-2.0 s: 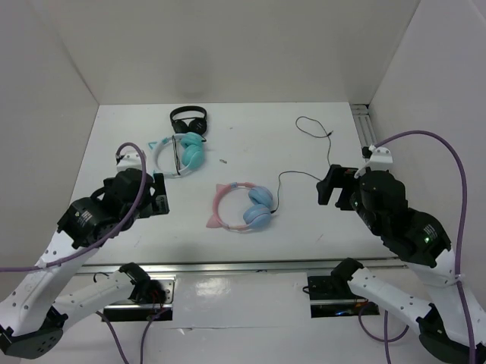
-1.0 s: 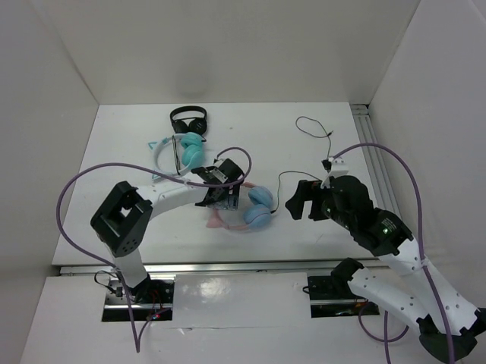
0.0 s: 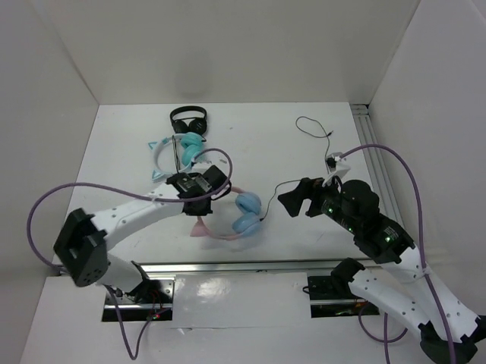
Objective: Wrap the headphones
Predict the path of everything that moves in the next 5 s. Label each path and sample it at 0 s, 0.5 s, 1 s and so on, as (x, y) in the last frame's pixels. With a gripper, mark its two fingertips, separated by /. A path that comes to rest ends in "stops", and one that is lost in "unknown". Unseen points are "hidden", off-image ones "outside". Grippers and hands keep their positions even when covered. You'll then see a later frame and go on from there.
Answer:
pink and blue cat-ear headphones: (228, 214) (173, 180) (165, 178) (166, 181) (187, 203) (232, 236) (233, 238) (229, 228) (237, 235) (242, 234) (241, 225)
thin black headphone cable: (307, 162) (267, 160) (258, 168) (253, 168) (248, 177) (260, 209) (261, 212) (259, 212) (263, 209) (266, 211) (263, 207)
robot's left gripper: (198, 210)/(198, 210) (128, 178)/(128, 178) (126, 178)/(126, 178) (126, 179)/(126, 179) (145, 187)/(145, 187) (214, 217)/(214, 217) (210, 214)/(210, 214) (197, 202)/(197, 202) (213, 212)/(213, 212) (219, 211)/(219, 211) (210, 207)/(210, 207)
robot's right gripper: (279, 195)/(301, 191) (260, 179)/(282, 169) (236, 187)/(252, 174) (231, 175)/(231, 175) (252, 165)/(252, 165) (257, 179)/(257, 179) (252, 186)/(252, 186) (245, 190)/(245, 190) (250, 177)/(250, 177) (250, 185)/(250, 185) (246, 189)/(246, 189)

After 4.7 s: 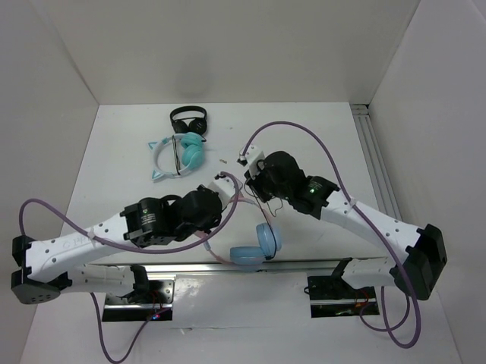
pink and blue cat-ear headphones: (241, 232) (241, 222) (241, 213) (233, 196) (210, 162) (200, 159) (198, 182) (196, 193) (196, 195) stops
thin black headphone cable: (266, 211) (262, 205) (259, 199) (253, 188) (240, 177) (242, 178) (246, 193) (243, 209) (246, 207) (251, 200) (256, 192)
robot's left gripper: (216, 210)/(216, 210) (204, 204)/(204, 204) (206, 195)/(206, 195) (201, 186)/(201, 186) (170, 164)/(170, 164) (170, 161)/(170, 161) (159, 183)/(159, 183) (160, 189)/(160, 189) (161, 192)/(161, 192) (164, 192)/(164, 192) (164, 196)/(164, 196)
robot's right gripper: (251, 186)/(251, 186) (241, 191)/(242, 190) (231, 205)/(233, 201) (224, 194)/(224, 194) (222, 217)/(222, 217) (240, 190)/(246, 188) (249, 190)/(267, 178) (241, 192)/(251, 177) (241, 194)/(248, 178) (233, 203)/(235, 198) (254, 175)/(254, 175)

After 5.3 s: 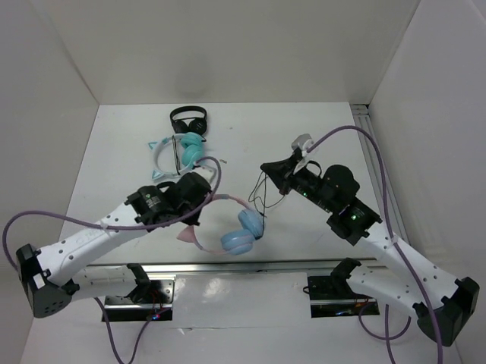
pink and blue cat-ear headphones: (223, 224) (240, 248) (228, 230) (235, 216) (241, 203) (223, 177) (215, 153) (219, 173) (223, 195) (229, 232) (228, 249)
thin black headphone cable: (264, 198) (259, 222) (255, 220) (256, 209) (257, 199) (249, 196) (237, 191) (239, 201) (241, 210) (242, 218) (243, 220)
robot's left gripper: (196, 214)/(196, 214) (219, 227)/(219, 227) (201, 212)/(202, 212) (192, 200)/(192, 200) (204, 186)/(204, 186) (186, 173)/(186, 173) (177, 163)/(177, 163) (178, 162)/(178, 162) (181, 182)/(181, 182) (195, 217)/(195, 217) (205, 236)/(205, 236)
robot's right gripper: (262, 164)/(262, 164) (250, 195)/(250, 195) (241, 204)/(241, 204) (230, 207)/(230, 206) (218, 216)/(218, 216) (224, 231)/(224, 231) (228, 243)/(228, 243) (210, 239)/(210, 239) (210, 210)/(210, 210) (236, 191)/(236, 191) (253, 177)/(253, 177)

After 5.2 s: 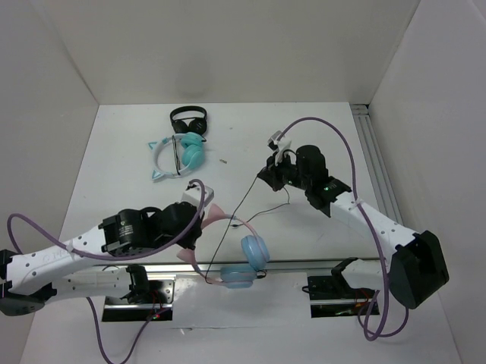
pink and blue cat-ear headphones: (226, 250) (228, 207) (230, 167) (218, 140) (206, 135) (210, 166) (231, 208) (235, 231) (229, 226) (227, 215) (226, 204)
thin black headphone cable: (244, 220) (234, 197) (229, 175) (225, 168) (216, 172) (215, 187) (231, 210) (237, 228) (231, 223) (227, 212) (226, 203)
robot's left gripper: (200, 232)/(200, 232) (187, 200)/(187, 200) (191, 166)/(191, 166) (180, 147)/(180, 147) (170, 144)/(170, 144) (170, 164)/(170, 164) (209, 198)/(209, 198) (217, 219)/(217, 219) (204, 209)/(204, 209) (195, 193)/(195, 193) (190, 191)/(191, 191)
robot's right gripper: (258, 174)/(258, 174) (237, 189)/(237, 189) (221, 211)/(221, 211) (224, 232)/(224, 232) (208, 245)/(208, 245) (207, 236)/(207, 236) (234, 209)/(234, 209) (262, 189)/(262, 189) (263, 188)/(263, 188) (246, 201)/(246, 201) (230, 212)/(232, 208)

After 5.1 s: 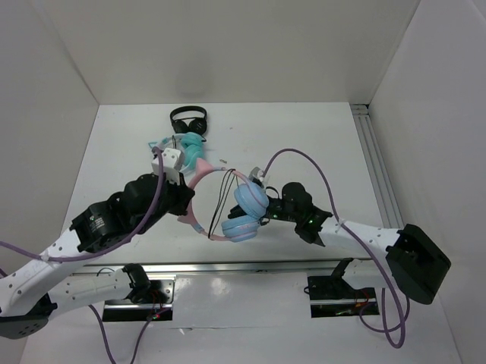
pink and blue cat-ear headphones: (226, 203) (229, 204) (214, 206) (199, 207) (190, 212) (187, 215) (192, 218) (193, 217) (191, 204) stops
thin black headphone cable: (226, 202) (229, 203) (213, 204) (196, 204) (187, 209) (183, 212) (187, 215) (190, 217) (187, 203) stops
robot's left gripper: (192, 190)/(192, 190) (198, 193)/(198, 193) (182, 198)/(182, 198) (169, 215)/(169, 215) (154, 227)/(154, 227) (155, 222)/(155, 222) (157, 227)/(157, 227) (158, 221)/(158, 221) (165, 214)/(165, 214) (153, 220)/(169, 211) (142, 191)/(168, 181)
robot's right gripper: (228, 215)/(230, 211) (228, 228)/(231, 221) (222, 237)/(225, 235) (222, 236)/(225, 234) (235, 211)/(243, 208) (241, 174)/(258, 168) (246, 179)/(263, 172) (245, 185)/(262, 177) (240, 192)/(255, 182) (240, 193)/(256, 180) (265, 168)/(289, 161)

